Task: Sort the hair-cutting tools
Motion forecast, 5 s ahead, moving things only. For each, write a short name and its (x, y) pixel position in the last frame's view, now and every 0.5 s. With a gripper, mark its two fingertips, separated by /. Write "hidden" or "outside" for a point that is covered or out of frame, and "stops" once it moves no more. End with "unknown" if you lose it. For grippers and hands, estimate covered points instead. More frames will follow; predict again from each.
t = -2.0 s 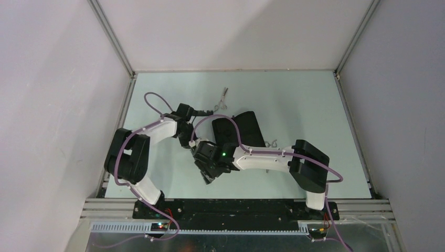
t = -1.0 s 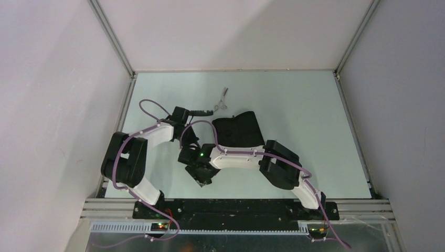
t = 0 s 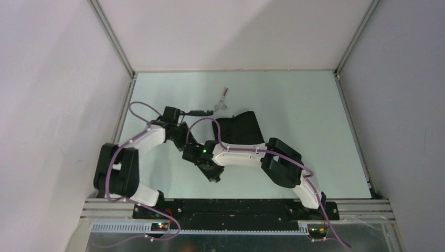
black zip case: (238, 136) (238, 136) (238, 136) (238, 136) (238, 136) (234, 137) (227, 142) (219, 148) (216, 150) stops
robot's left gripper: (191, 148)/(197, 143) (175, 153)/(187, 140) (180, 152)/(190, 139) (197, 143)/(209, 132) (212, 140)/(221, 135) (214, 142)/(214, 142) (200, 153)/(200, 153) (197, 157)/(197, 157) stops
robot's right gripper: (214, 178)/(218, 175) (215, 176)/(219, 173) (218, 170)/(222, 167) (247, 159)/(251, 157) (258, 158)/(262, 156) (258, 160)/(262, 158) (257, 170)/(261, 167) (251, 178)/(255, 175) (251, 175)/(255, 173) (248, 171)/(252, 169) (249, 165)/(253, 163)

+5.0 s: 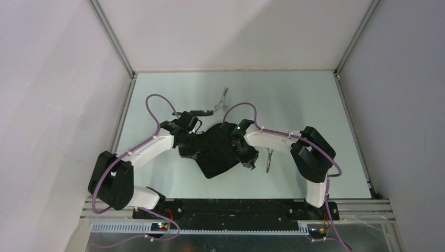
robot's left gripper: (195, 157)/(195, 157) (197, 160)/(197, 160) (195, 162)/(195, 162) (193, 163)/(193, 163) (193, 162)/(193, 162) (193, 162)/(193, 162) (193, 163)/(193, 163) (193, 162)/(195, 162) (180, 153)/(199, 150) (169, 121)/(187, 113) (181, 104)/(191, 101)
robot's right gripper: (249, 165)/(253, 163) (242, 160)/(245, 157) (238, 156)/(241, 153) (235, 155)/(238, 151) (233, 155)/(236, 152) (234, 154)/(237, 151) (235, 156)/(238, 154) (235, 154)/(245, 148) (252, 128)/(269, 125) (258, 123)/(274, 123) (257, 126)/(272, 126)

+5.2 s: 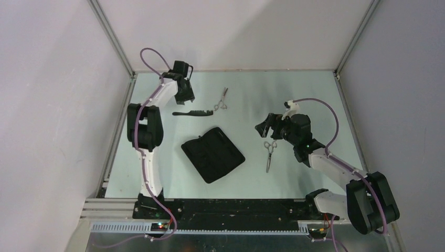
black comb: (193, 113) (194, 113) (200, 115) (220, 126) (242, 140) (249, 144) (252, 144) (255, 143) (257, 143) (259, 143) hidden
robot's left gripper: (184, 103)/(191, 101) (186, 112)/(192, 110) (196, 113)/(199, 113) (217, 123)/(218, 123) (246, 136)/(248, 136) (220, 119)/(237, 115) (157, 122)/(177, 115) (142, 132)/(163, 124) stops
robot's right gripper: (256, 126)/(271, 126) (255, 127)/(269, 127) (255, 128)/(269, 128) (255, 128)/(269, 128) (259, 131)/(273, 131) (257, 130)/(273, 129) (249, 144)/(262, 138) (251, 148)/(263, 140) (255, 150)/(262, 146) (261, 164)/(265, 163) (260, 153)/(272, 152)

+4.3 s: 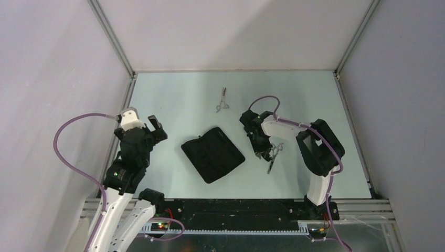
robot's right gripper: (260, 157)/(264, 156) (260, 163)/(268, 162) (259, 147)/(271, 146) (261, 148)/(272, 147) (260, 147)/(272, 144) (262, 160)/(273, 158) (262, 167)/(273, 166) (262, 170)/(273, 169) stops

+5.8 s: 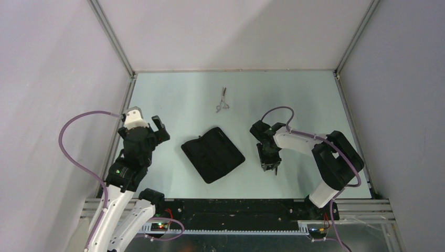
robot's left gripper: (141, 132)/(163, 125) (144, 132)/(165, 125) (173, 134)/(190, 128) (217, 144)/(231, 137) (197, 136)/(212, 129) (153, 132)/(172, 125) (147, 138)/(168, 130) stops
robot's right gripper: (266, 169)/(271, 168) (265, 166)/(271, 165) (262, 164)/(267, 163) (262, 165)/(262, 165) (256, 160)/(269, 160) (248, 158)/(262, 159) (253, 162)/(259, 162) (259, 168)/(267, 167) (261, 167)/(270, 167) (262, 170)/(271, 170) (261, 171)/(269, 171)

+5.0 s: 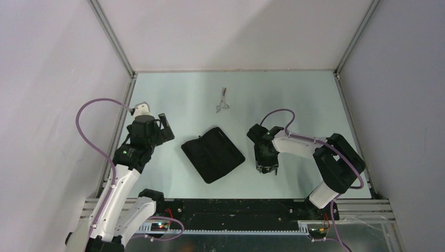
silver scissors: (276, 157) (276, 157) (277, 157) (277, 157) (277, 157) (277, 157) (278, 157) (278, 157) (278, 157) (282, 159) (286, 161)
robot's left gripper: (149, 137)/(169, 129) (155, 136)/(174, 129) (190, 133)/(205, 127) (185, 131)/(201, 124) (183, 132)/(200, 125) (186, 133)/(202, 126) (205, 142)/(221, 137) (221, 148)/(238, 145) (234, 147)/(252, 149) (241, 147)/(258, 153) (252, 147)/(268, 155)
robot's right gripper: (261, 171)/(269, 171) (262, 171)/(267, 171) (261, 169)/(264, 169) (257, 169)/(269, 170) (257, 172)/(268, 173) (261, 172)/(267, 173) (262, 173)/(264, 173) (262, 167)/(267, 167) (274, 148)/(279, 149) (275, 150)/(279, 152) (280, 152)/(287, 157)

